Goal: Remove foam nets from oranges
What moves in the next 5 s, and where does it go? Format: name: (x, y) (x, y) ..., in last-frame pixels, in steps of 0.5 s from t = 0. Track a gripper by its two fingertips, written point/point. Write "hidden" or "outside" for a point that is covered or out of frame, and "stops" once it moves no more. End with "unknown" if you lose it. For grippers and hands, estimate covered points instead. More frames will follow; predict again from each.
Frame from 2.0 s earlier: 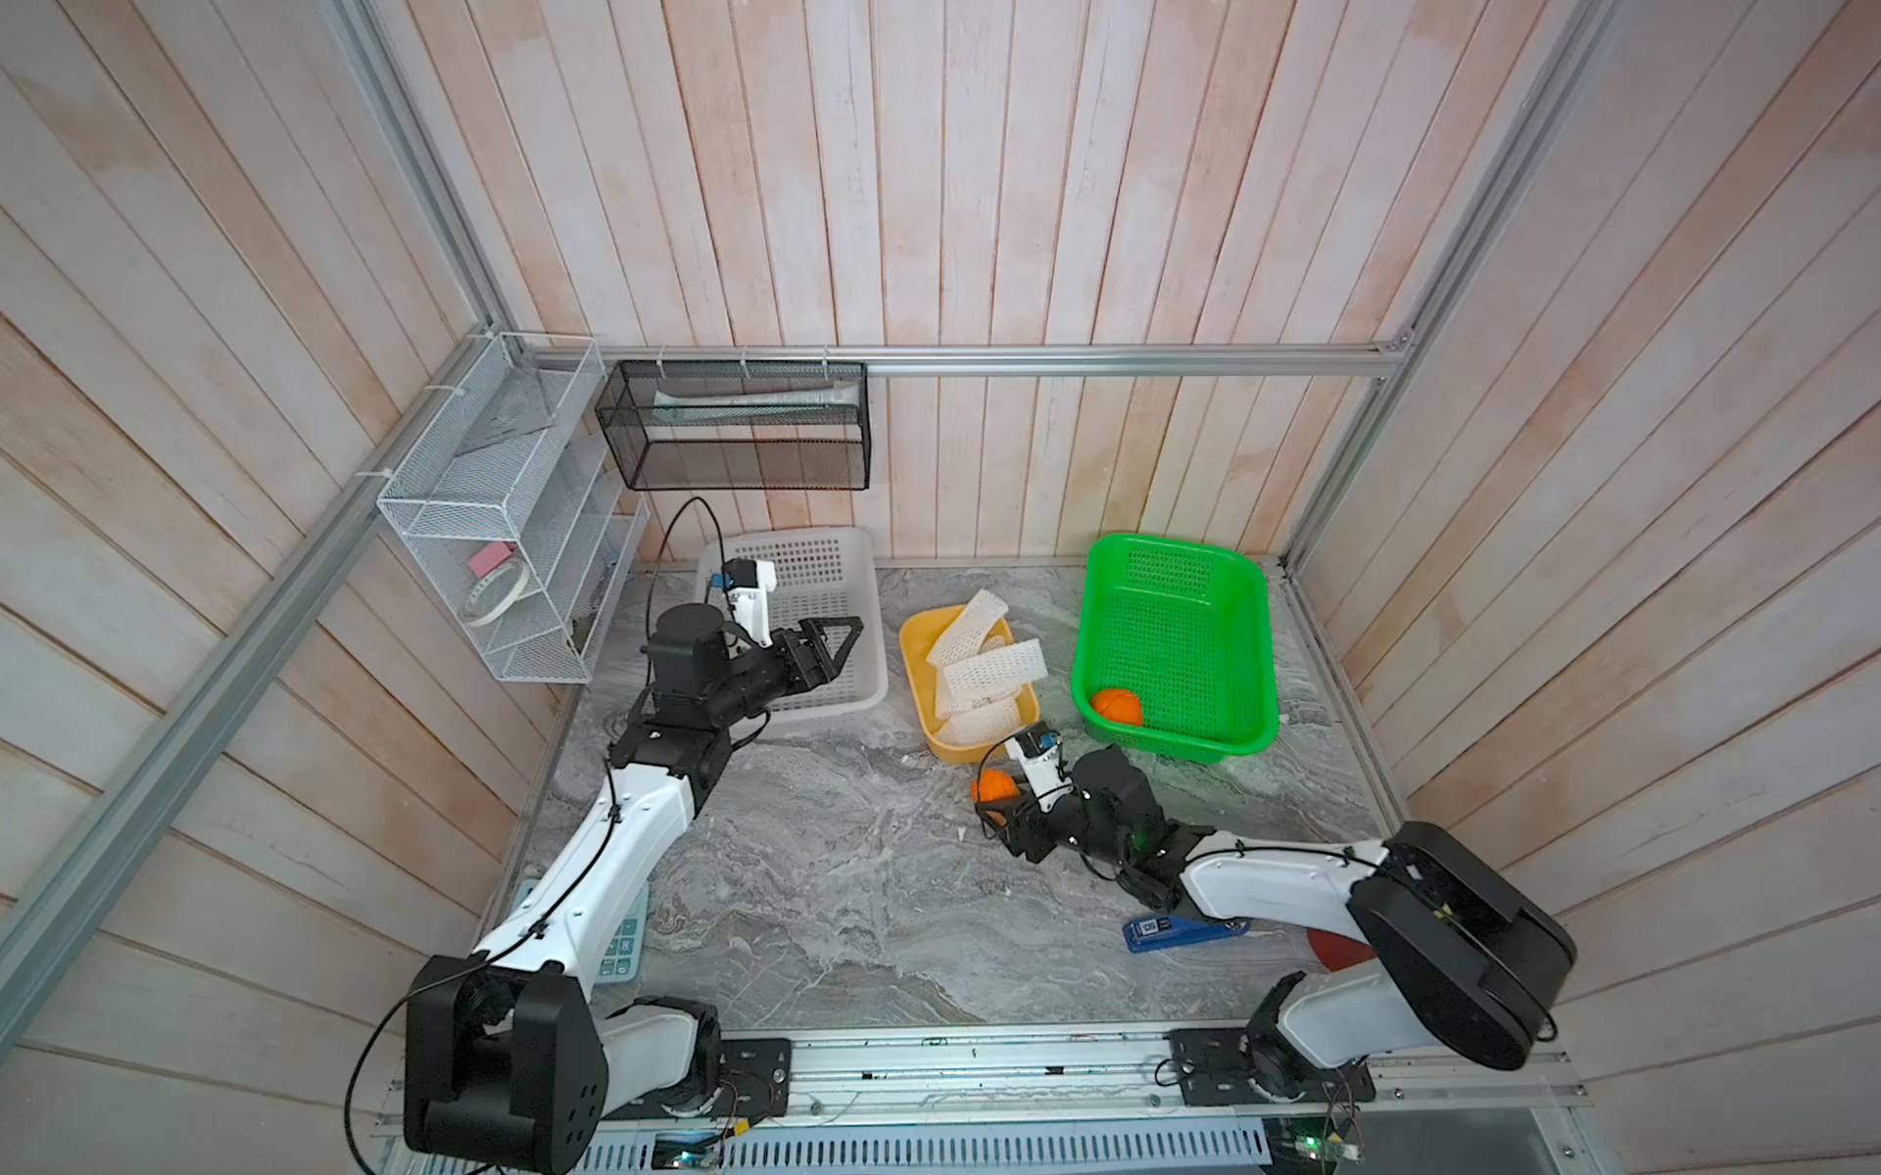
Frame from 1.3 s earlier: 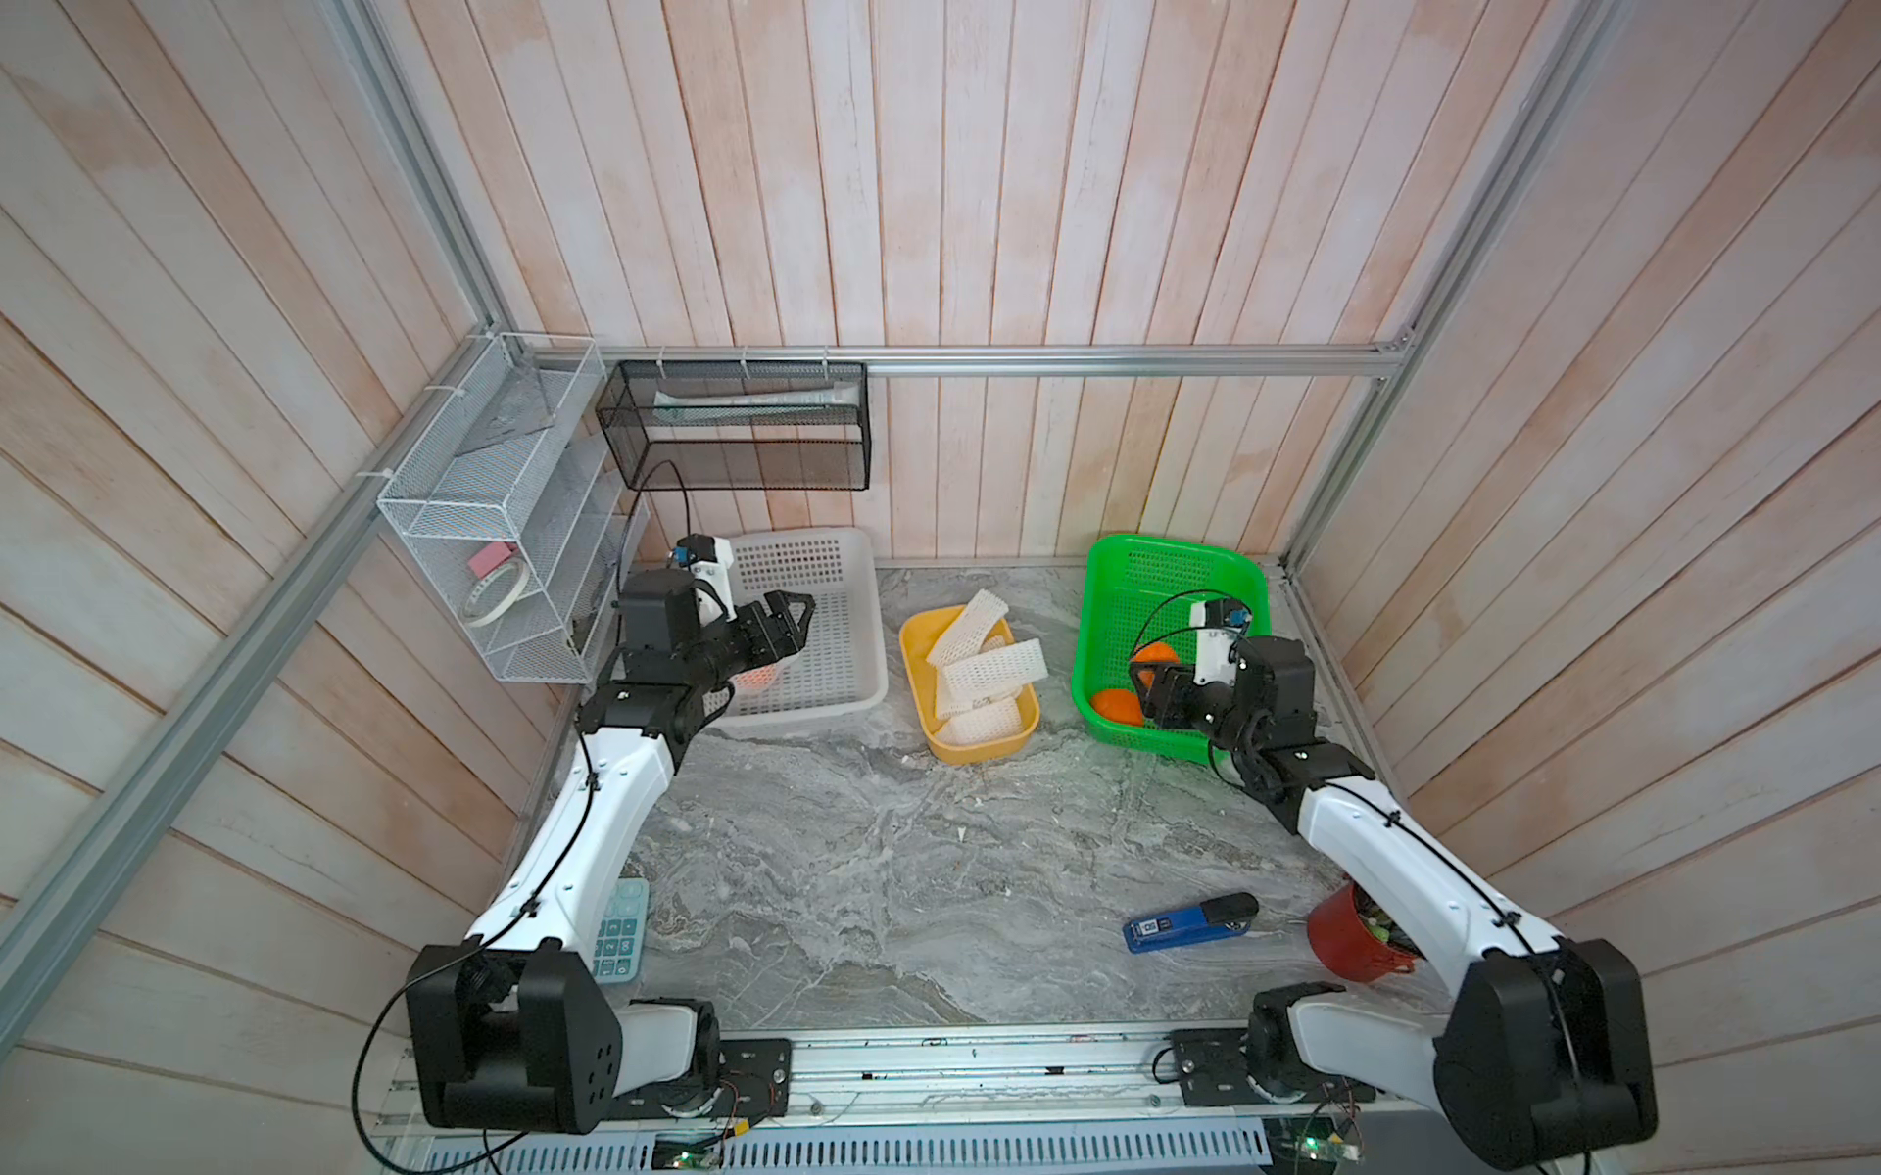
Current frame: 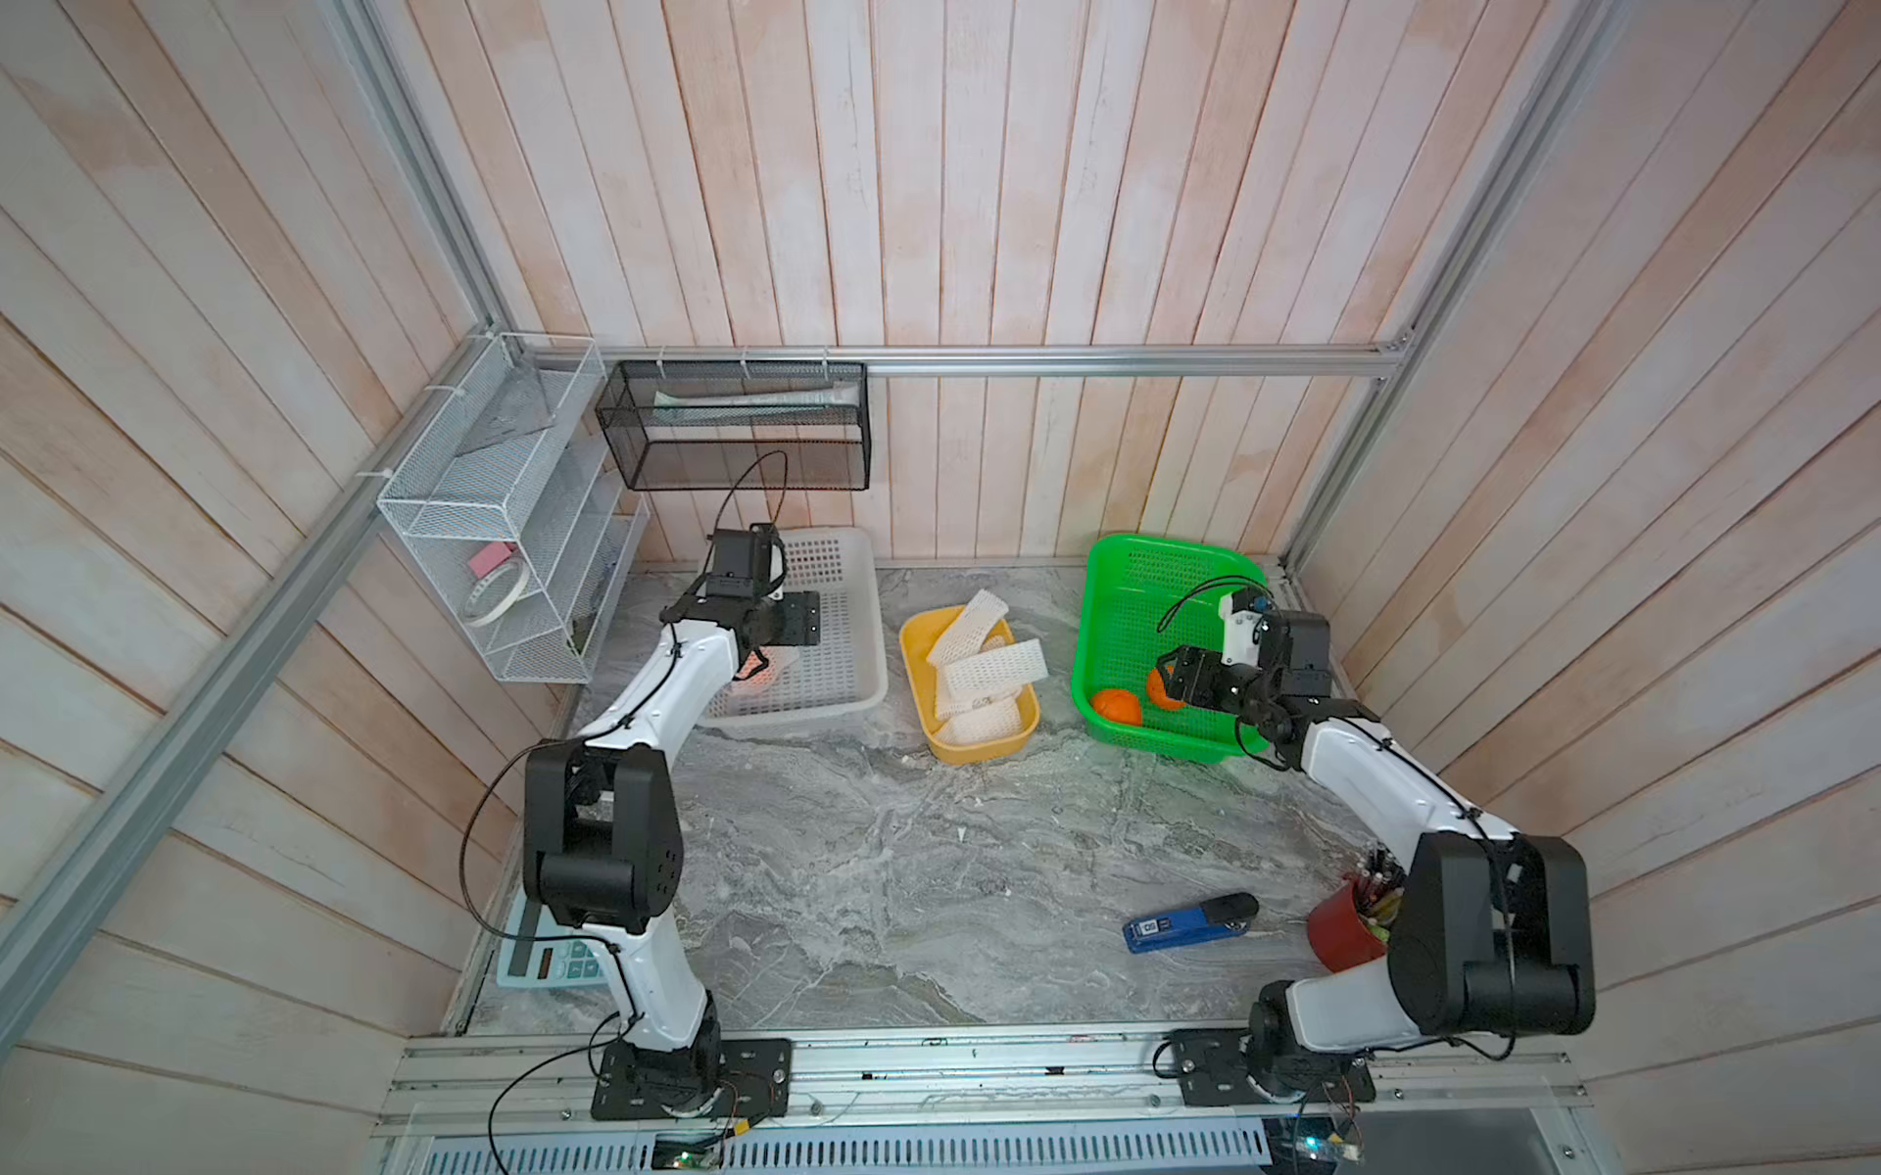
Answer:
orange: (755, 673) (755, 673) (755, 673) (755, 673) hidden hidden hidden (829, 587) (902, 693) (954, 755) (980, 786)
white foam net: (761, 670) (761, 670) (761, 670) (761, 670) hidden hidden hidden (838, 576) (913, 681) (964, 743) (989, 775)
robot's left gripper: (754, 616)/(813, 616) (741, 623)/(798, 640) (739, 639)/(792, 662) (738, 644)/(791, 671) (731, 653)/(783, 676) (732, 660)/(774, 672) (749, 593)/(794, 599) (802, 580)/(842, 587) (906, 694)/(938, 712) (958, 764)/(988, 786) (979, 785)/(1005, 808)
robot's right gripper: (1159, 662)/(1208, 673) (1154, 660)/(1202, 666) (1151, 666)/(1200, 671) (1152, 668)/(1201, 672) (1153, 667)/(1201, 671) (1154, 662)/(1202, 666) (1096, 648)/(1139, 639) (1026, 650)/(1063, 626) (994, 709)/(1022, 679) (986, 768)/(1013, 738) (988, 780)/(1019, 756)

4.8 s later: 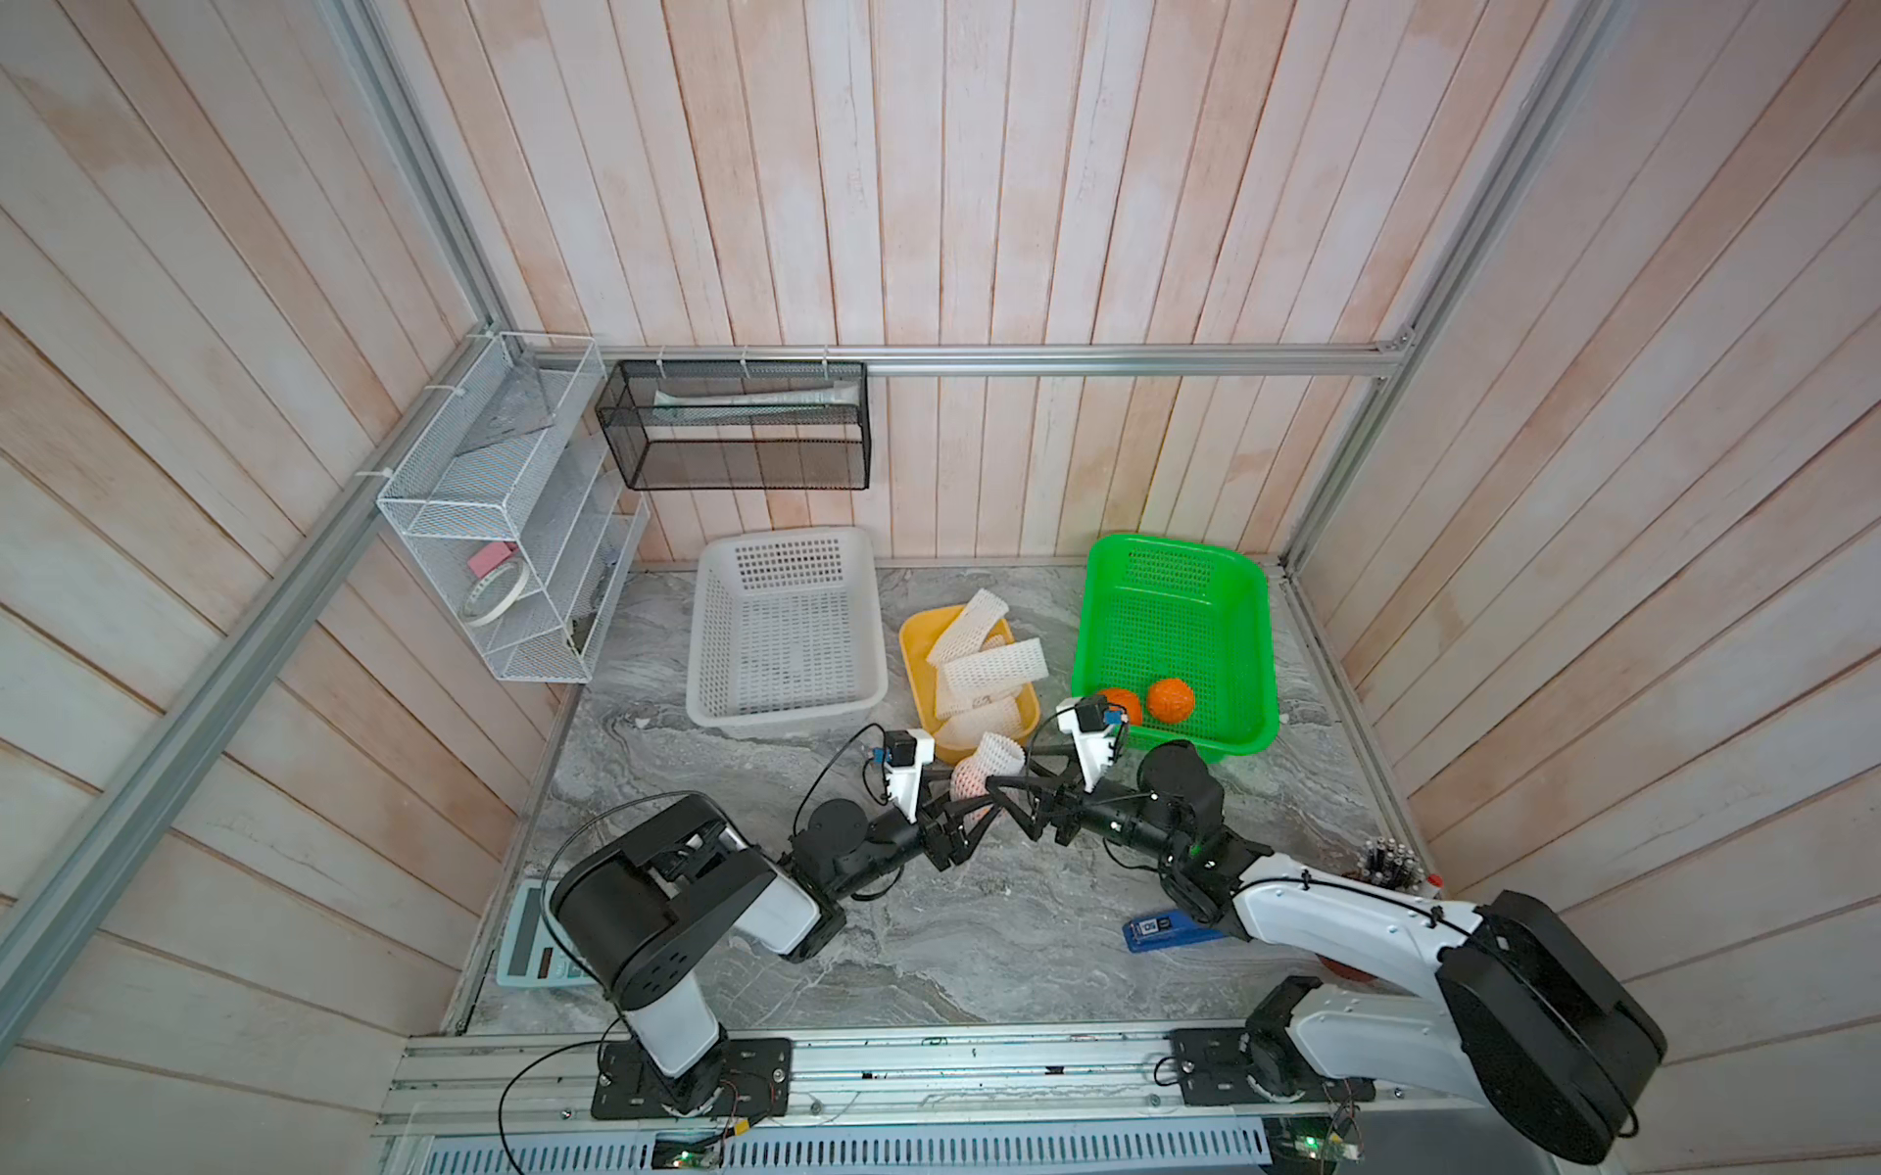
orange: (979, 781) (981, 794) (979, 808) (988, 828) (999, 850) stops
white foam net: (988, 770) (990, 784) (983, 799) (989, 821) (997, 844) (1003, 858) (1005, 854) (1002, 839) stops
robot's left gripper: (975, 774)/(1002, 797) (983, 788)/(1009, 811) (977, 799)/(1011, 825) (972, 787)/(1009, 836) (973, 815)/(999, 882) (987, 810)/(1005, 873) (994, 830)/(1000, 854) (995, 825)/(996, 830) (998, 823)/(999, 825) (1000, 820)/(1000, 823) (974, 769)/(991, 817)
robot's right gripper: (988, 781)/(1018, 754) (984, 781)/(1013, 759) (988, 788)/(990, 787) (988, 807)/(990, 805) (1001, 833)/(1002, 830) (997, 847)/(997, 843) (996, 840)/(997, 836) (1005, 839)/(1014, 801) (1007, 849)/(1018, 812) (1008, 831)/(1009, 828) (1012, 824)/(1013, 821)

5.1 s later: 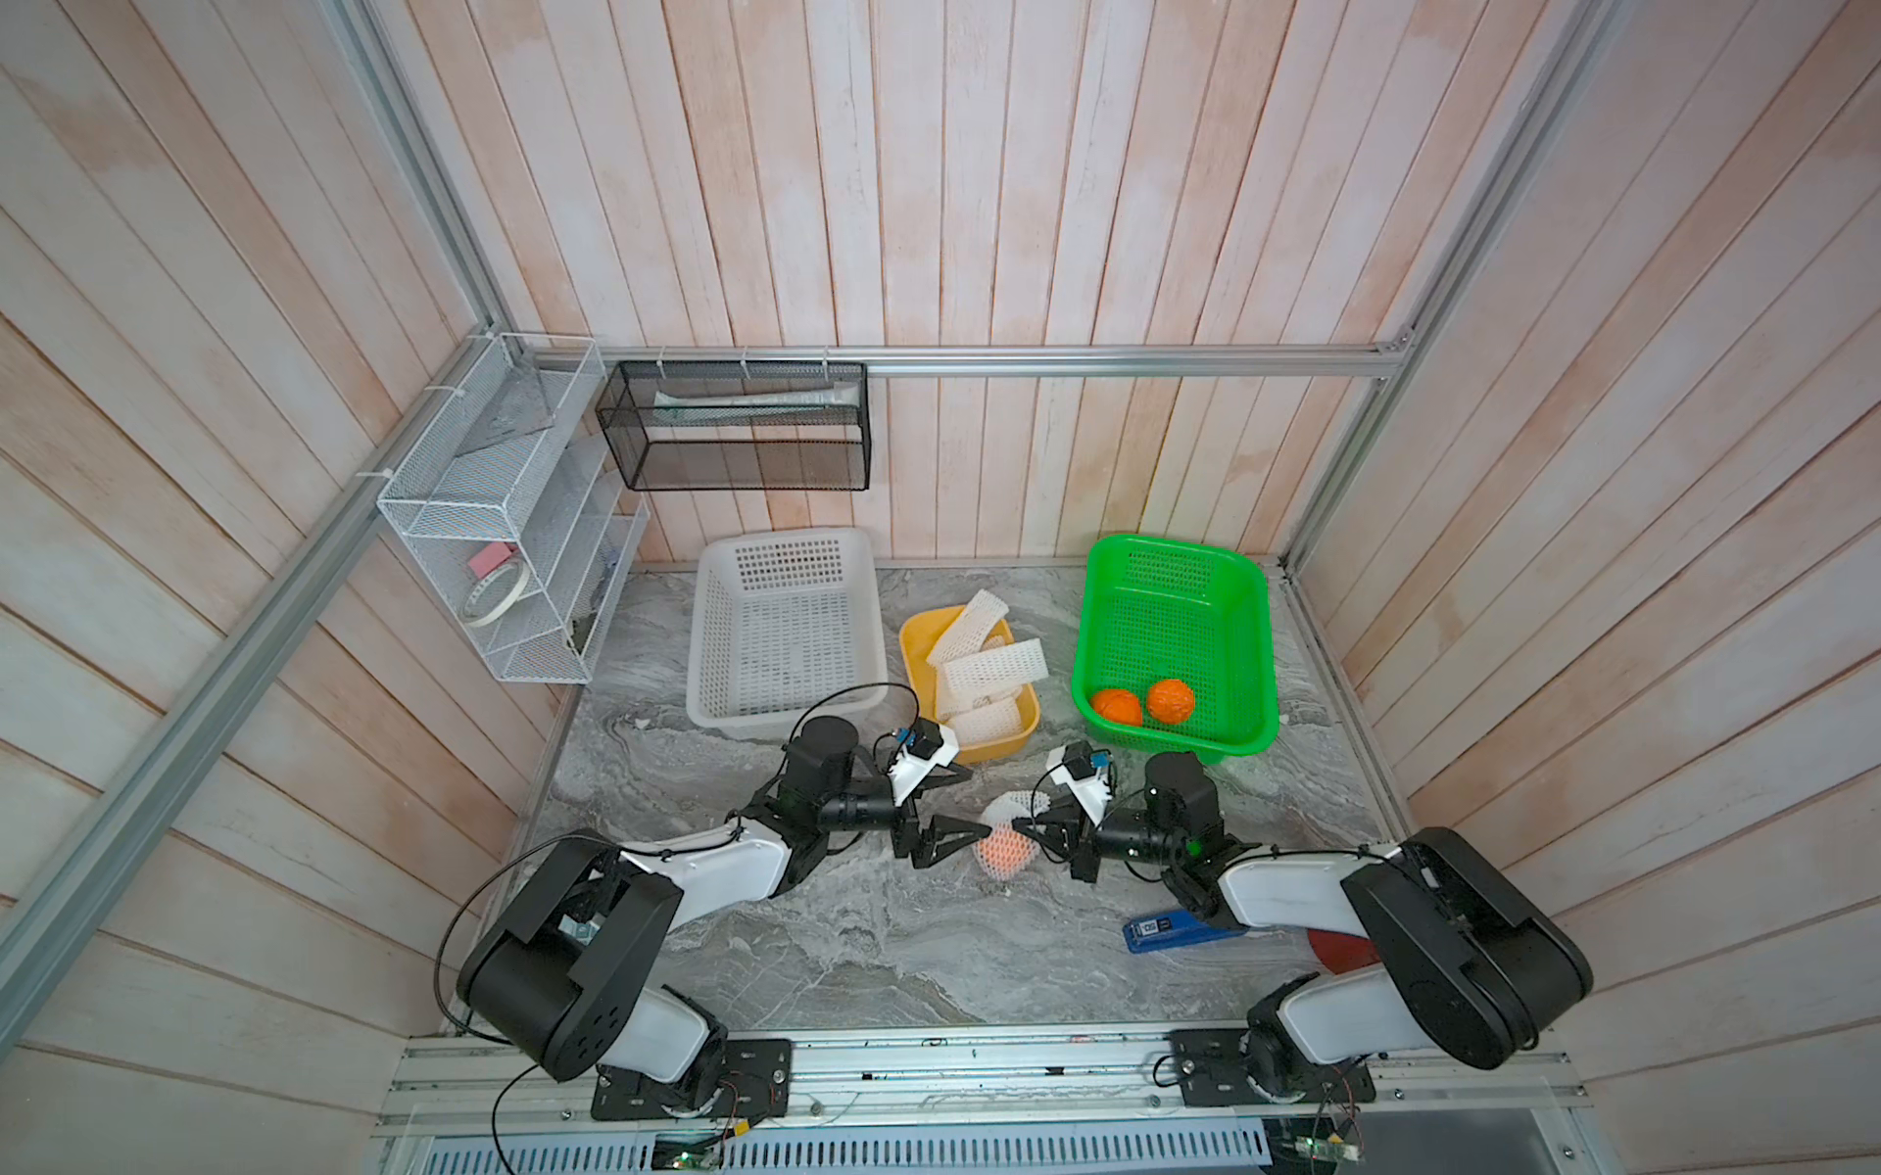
white foam net: (1008, 834) (1005, 833) (1003, 832) (993, 815) (976, 738) (963, 640) (963, 650) (955, 670) (945, 674) (936, 680) (934, 690)
robot's left gripper: (971, 777)/(988, 830) (977, 794)/(993, 851) (992, 815)/(998, 840) (991, 814)/(992, 818) (974, 750)/(976, 756) (954, 627)/(959, 628) (960, 663)/(965, 661) (937, 696)/(959, 685) (917, 665)/(947, 652) (923, 655)/(940, 647) (976, 666)/(986, 662)
robot's right gripper: (1013, 824)/(1014, 821) (1009, 830)/(1009, 828) (1006, 825)/(1006, 822) (1014, 828)/(1021, 799) (1025, 827)/(1041, 796) (1001, 858)/(1033, 829) (992, 873)/(1033, 848) stops

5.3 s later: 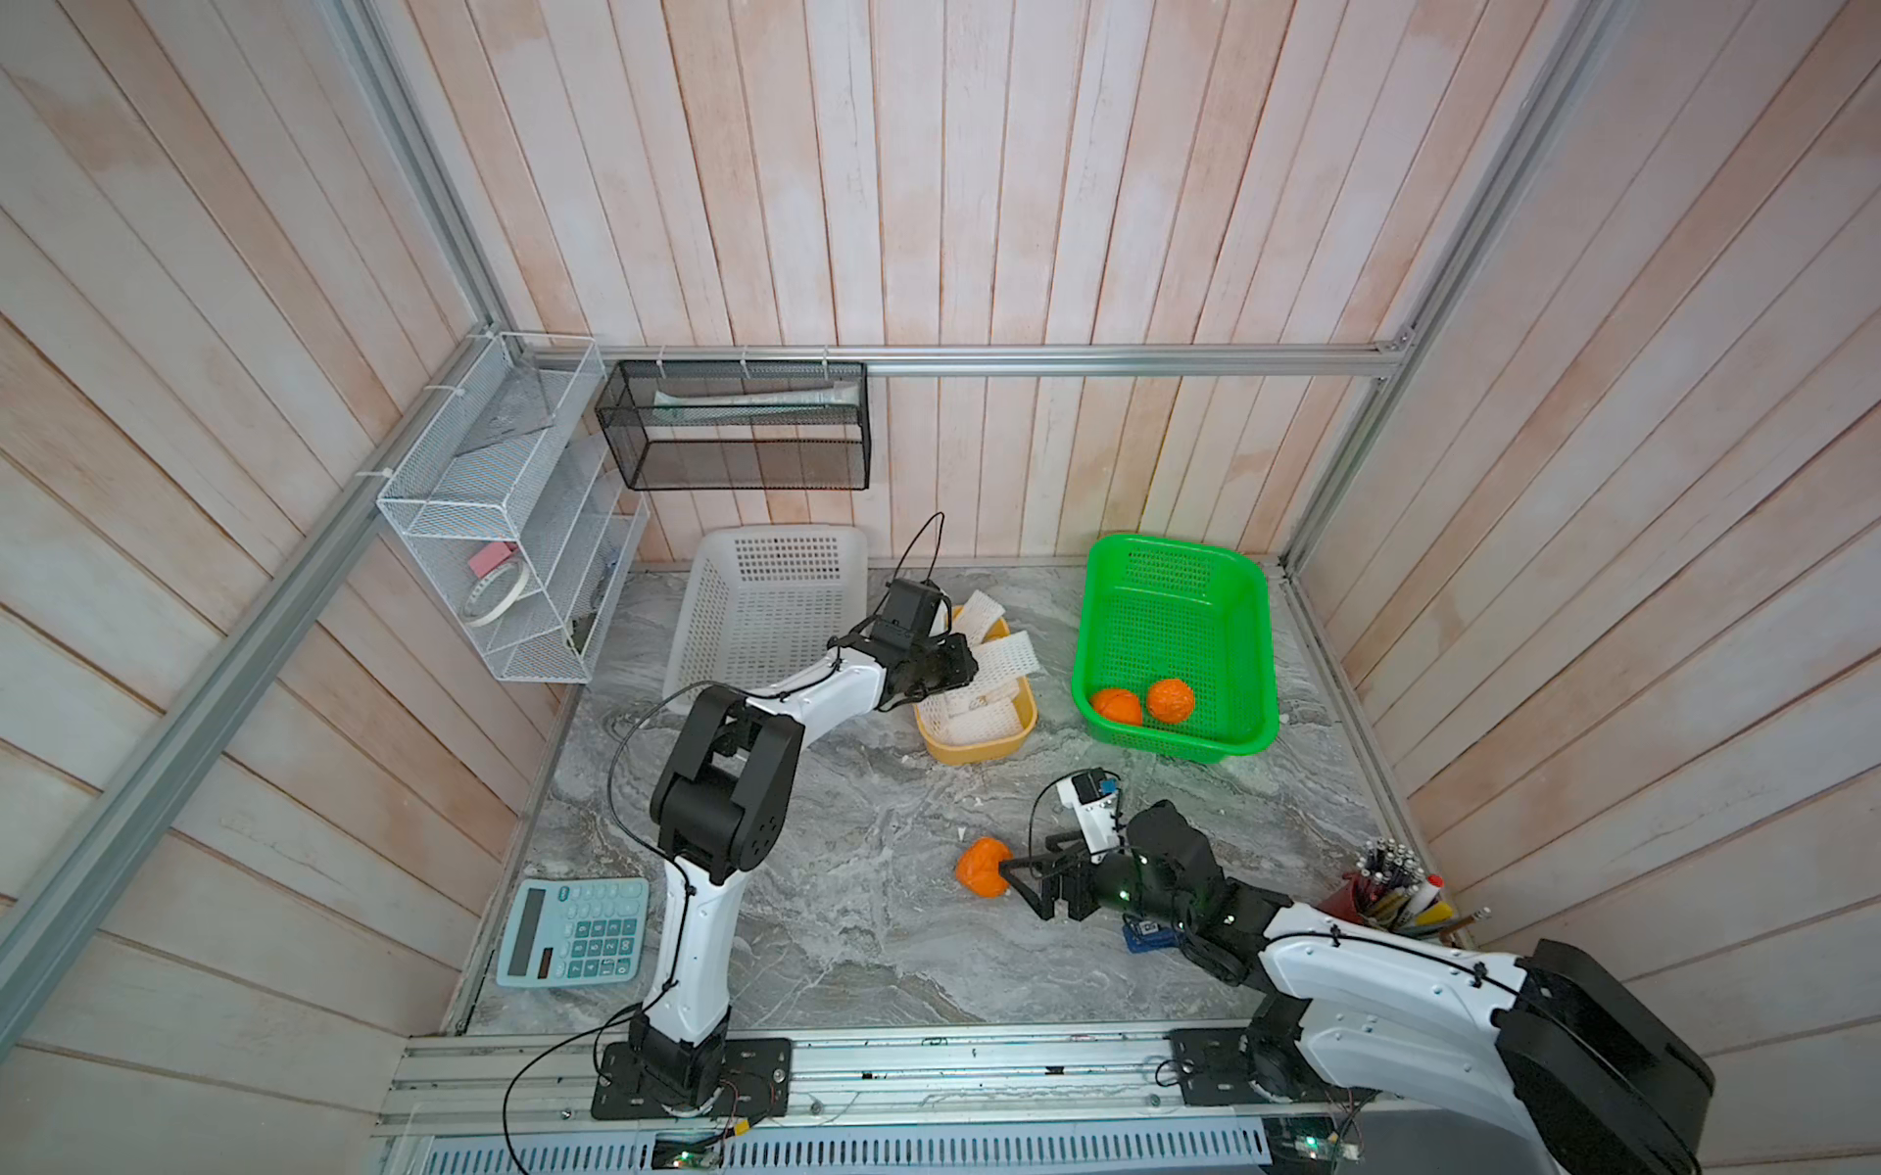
orange: (985, 867) (985, 867) (985, 867) (985, 867) (985, 867) (980, 864) (1049, 748) (1147, 682) (1143, 659) stops
robot's left gripper: (967, 670)/(977, 667) (950, 682)/(963, 679) (967, 619)/(989, 614) (888, 603)/(938, 598) (810, 666)/(874, 662) (782, 696)/(847, 687) (764, 694)/(831, 684) (755, 631)/(829, 631) (729, 627)/(811, 631) (702, 650)/(787, 651) (665, 736)/(748, 721)
robot's right gripper: (1002, 866)/(1046, 844) (1003, 872)/(1047, 850) (1001, 873)/(1046, 851) (990, 890)/(1038, 863) (971, 883)/(1020, 853) (965, 873)/(998, 852) (1013, 770)/(1052, 755) (1151, 663)/(1195, 671) (1133, 651)/(1169, 660) (1115, 646)/(1162, 657) (1181, 643)/(1252, 651)

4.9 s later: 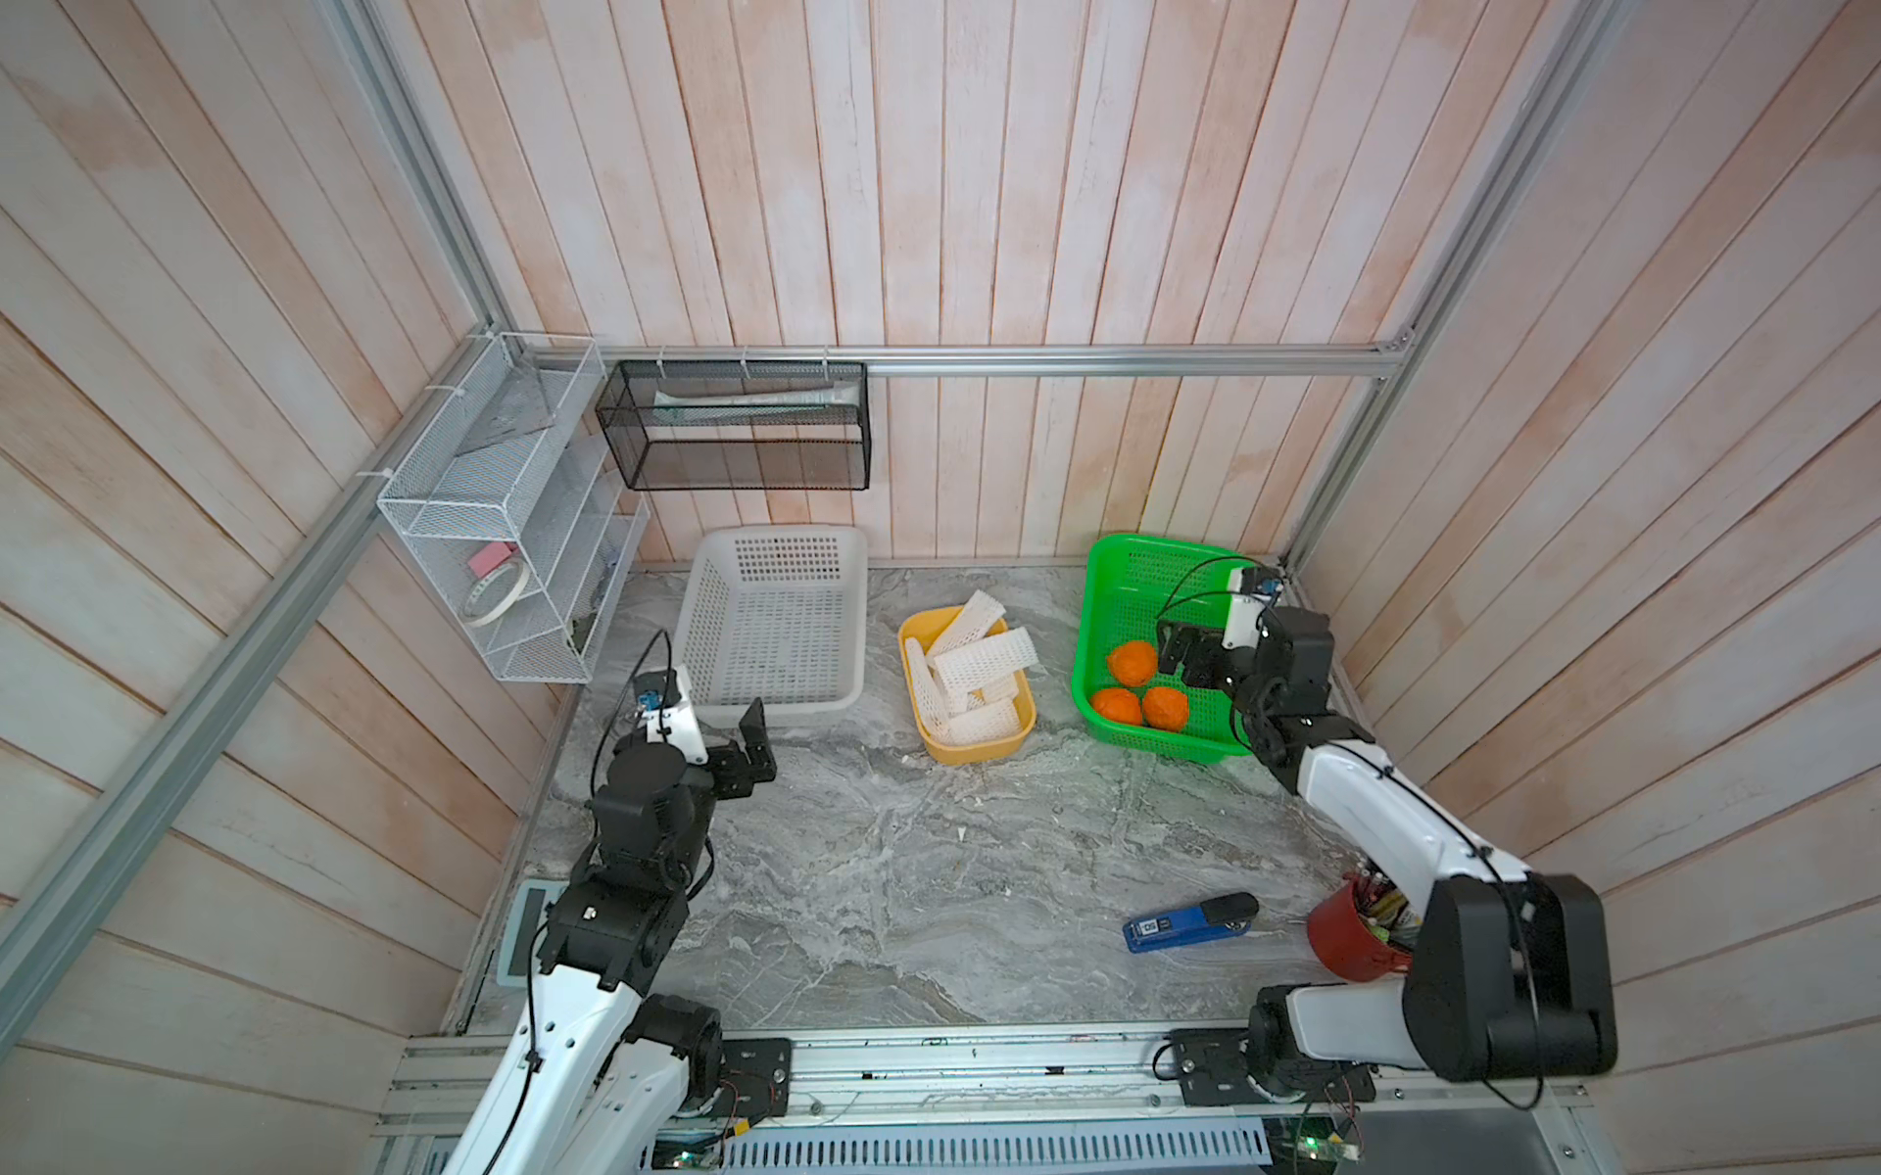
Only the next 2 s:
robot's left gripper: (674, 716)/(758, 705) (630, 765)/(710, 743) (664, 748)/(739, 734) (668, 711)/(741, 698) (669, 713)/(742, 700)
robot's right gripper: (1161, 625)/(1228, 632) (1214, 732)/(1291, 746) (1234, 729)/(1311, 749) (1225, 703)/(1299, 721) (1225, 703)/(1299, 721)

